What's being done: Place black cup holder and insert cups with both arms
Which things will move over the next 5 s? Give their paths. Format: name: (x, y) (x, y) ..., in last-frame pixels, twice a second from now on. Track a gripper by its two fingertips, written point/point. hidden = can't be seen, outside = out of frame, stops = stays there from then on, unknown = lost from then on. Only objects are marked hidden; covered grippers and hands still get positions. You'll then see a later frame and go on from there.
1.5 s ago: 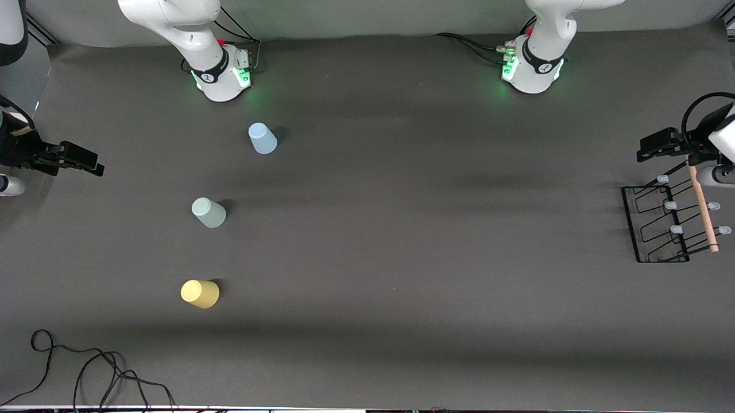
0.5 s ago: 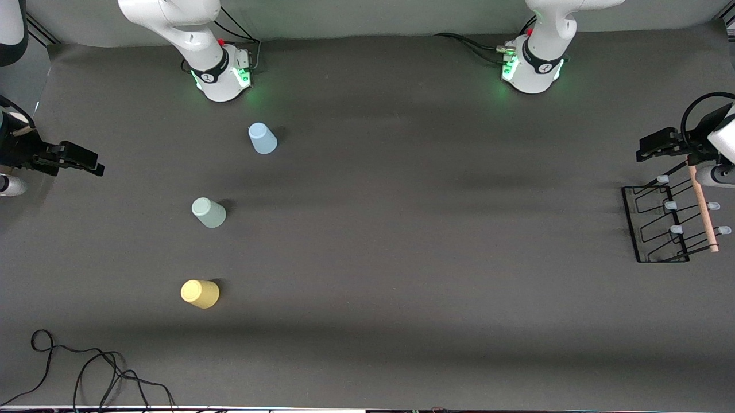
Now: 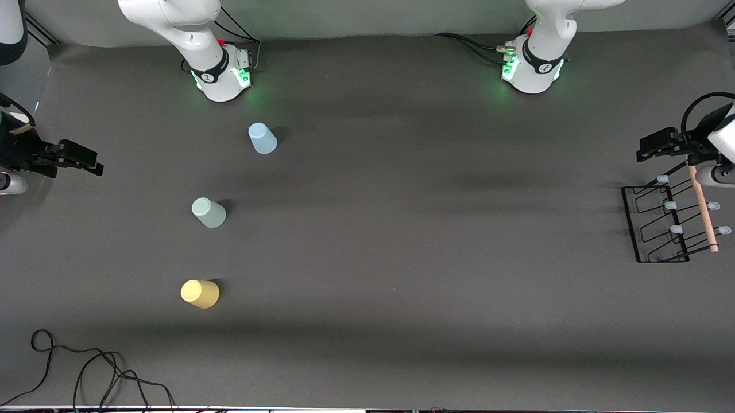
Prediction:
black wire cup holder with wooden handle: (673, 216) (673, 216) (673, 216) (673, 216) (673, 216) (673, 216) (673, 216) (671, 215) (664, 214) (668, 221) (597, 231)
robot's left gripper: (640, 157)/(688, 161) (640, 157)/(688, 161) (640, 157)/(688, 161) (641, 158)/(689, 161) (641, 158)/(689, 161) (671, 158)/(721, 161) (705, 186)/outside (678, 209)/(716, 215) (682, 215)/(694, 217) (689, 214)/(693, 215) (615, 225)/(619, 225)

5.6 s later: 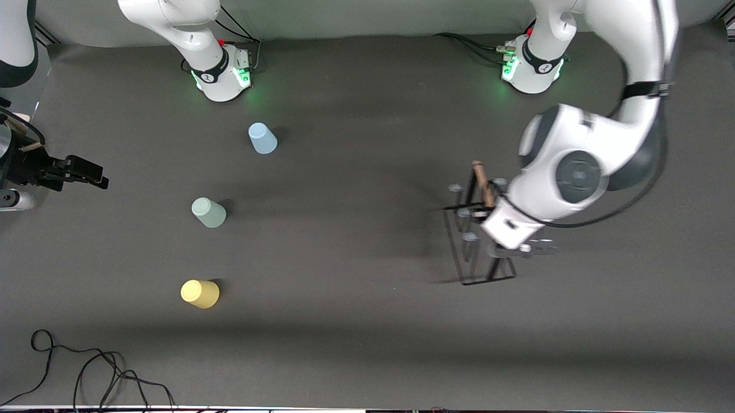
black wire cup holder with wooden handle: (480, 228) (410, 219) (383, 213) (362, 207) stops
pale green cup: (209, 212) (209, 212) (209, 212) (209, 212) (209, 212) (209, 212) (209, 212) (209, 212) (205, 210) (200, 197) (266, 171)
robot's left gripper: (488, 221)/(492, 221) (408, 207)/(411, 207) (356, 207)/(359, 208) (351, 212)/(375, 212) (459, 165)/(505, 163) (597, 149)/(651, 149) (620, 162)/(668, 164) (619, 154)/(667, 156) stops
robot's right gripper: (64, 187)/(105, 185) (73, 187)/(114, 185) (81, 187)/(121, 185) (82, 186)/(122, 184) (113, 164)/(151, 163) (150, 191)/(183, 190) (174, 214)/(204, 214) (185, 211)/(213, 211) (191, 211)/(211, 210) (165, 195)/(189, 193) (250, 161)/(275, 163)

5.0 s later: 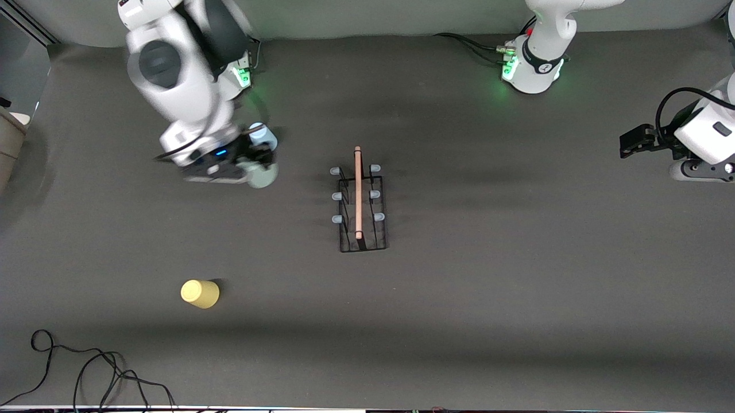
pale green cup: (258, 172) (333, 158) (338, 171) (339, 178) stops
robot's right gripper: (240, 165)/(266, 167) (318, 146)/(342, 151) (323, 162)/(345, 167) (322, 170)/(344, 176) (315, 173)/(347, 182) (248, 190)/(285, 197) (130, 238)/(169, 236) (152, 274)/(186, 272) (169, 294)/(201, 293) (183, 292)/(211, 291) (179, 292)/(201, 290)

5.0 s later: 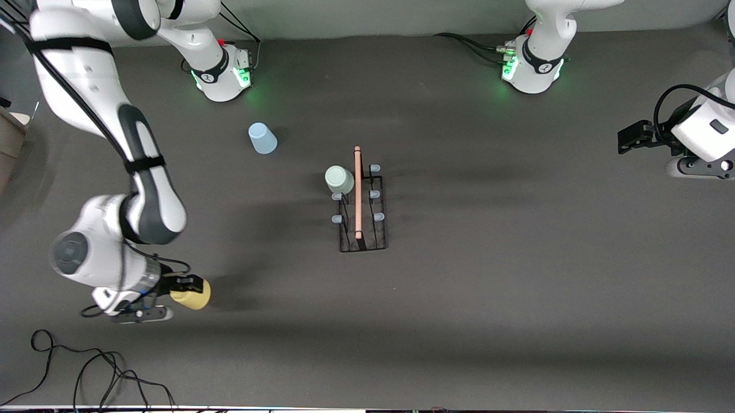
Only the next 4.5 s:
yellow cup: (191, 294) (210, 255) (280, 221) (329, 212) (336, 229) stops
robot's right gripper: (177, 292)/(200, 289) (170, 252)/(196, 250) (280, 206)/(306, 209) (314, 209)/(339, 214) (324, 223)/(348, 229) (323, 225)/(349, 231) (307, 204)/(343, 212) (237, 159)/(281, 164) (100, 175)/(143, 174) (57, 181)/(100, 179)

